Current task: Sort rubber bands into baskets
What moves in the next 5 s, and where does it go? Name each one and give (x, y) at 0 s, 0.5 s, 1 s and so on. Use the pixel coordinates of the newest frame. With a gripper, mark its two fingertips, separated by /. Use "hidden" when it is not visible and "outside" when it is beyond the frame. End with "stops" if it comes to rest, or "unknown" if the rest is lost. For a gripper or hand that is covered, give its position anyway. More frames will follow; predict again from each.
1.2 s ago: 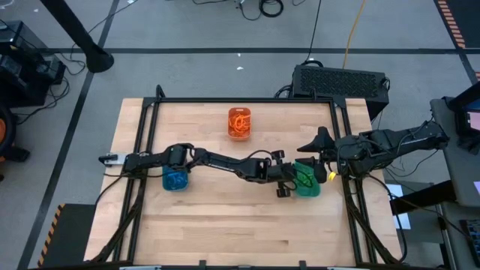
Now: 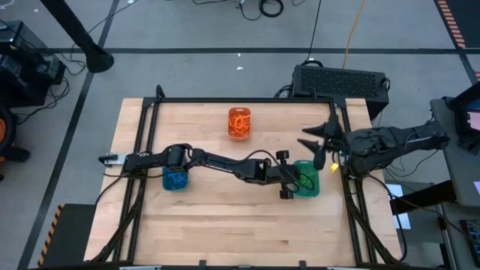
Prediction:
robot's left gripper: (299, 173)/(299, 173) (263, 166)/(263, 166) (220, 148)/(220, 148) (226, 162)/(226, 162) (227, 165)/(227, 165) (228, 165)/(228, 165) (230, 167)/(230, 167) (230, 168)/(230, 168) (217, 164)/(217, 164) (201, 159)/(201, 159) (188, 154)/(188, 154)
robot's right gripper: (298, 140)/(301, 132) (307, 147)/(312, 139) (301, 170)/(303, 161) (296, 180)/(297, 171) (297, 181)/(297, 175) (304, 171)/(304, 171) (308, 171)/(308, 170) (305, 171)/(306, 166) (270, 176)/(270, 170) (279, 172)/(278, 166) (293, 167)/(293, 162)

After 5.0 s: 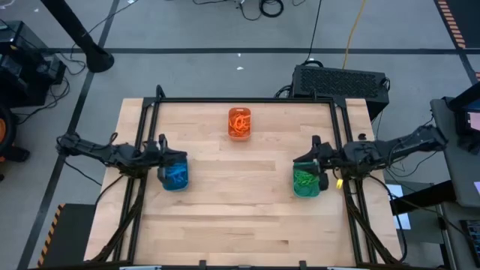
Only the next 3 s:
robot's right gripper: (293, 167)/(293, 162) (301, 163)/(301, 158) (301, 170)/(300, 166) (302, 175)/(301, 171) stops

